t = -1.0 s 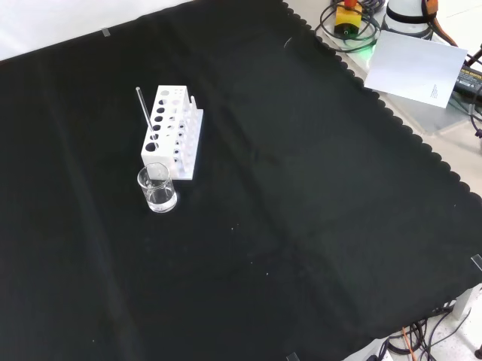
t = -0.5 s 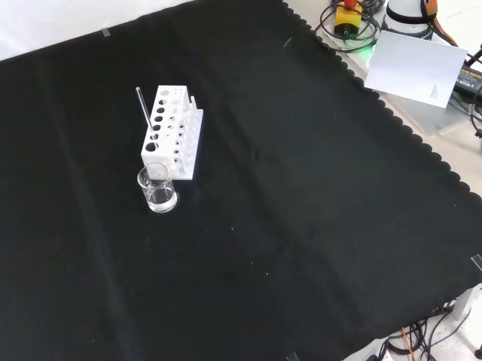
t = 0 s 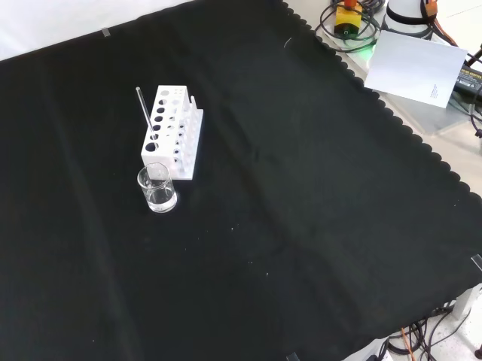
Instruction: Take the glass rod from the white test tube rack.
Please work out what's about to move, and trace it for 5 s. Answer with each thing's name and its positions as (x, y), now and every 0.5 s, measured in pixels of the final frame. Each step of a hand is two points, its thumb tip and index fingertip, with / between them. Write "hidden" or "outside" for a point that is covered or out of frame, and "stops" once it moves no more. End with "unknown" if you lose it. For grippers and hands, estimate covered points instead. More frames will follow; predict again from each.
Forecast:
white robot hand: outside outside outside outside (123, 20)/(181, 32) (121, 37)/(173, 43) (120, 53)/(165, 55) (119, 68)/(159, 67) (120, 79)/(156, 76) (121, 88)/(154, 85) (123, 99)/(153, 95)

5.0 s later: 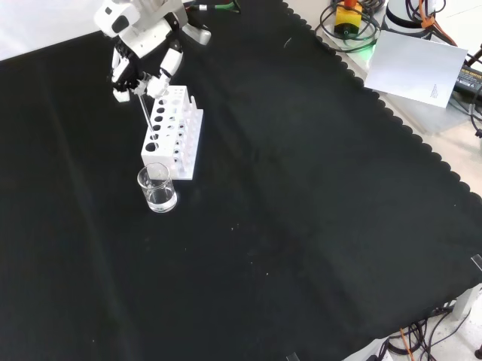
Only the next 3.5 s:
clear glass rod: (150, 124) (150, 124) (150, 124) (151, 122) (149, 112) (148, 94) (155, 76) (160, 62)
white robot hand: (123, 99)/(153, 95) (130, 104)/(151, 99) (134, 105)/(148, 100) (136, 102)/(148, 99) (134, 90)/(147, 87) (136, 63)/(151, 63) (147, 37)/(164, 38) (157, 17)/(174, 18)

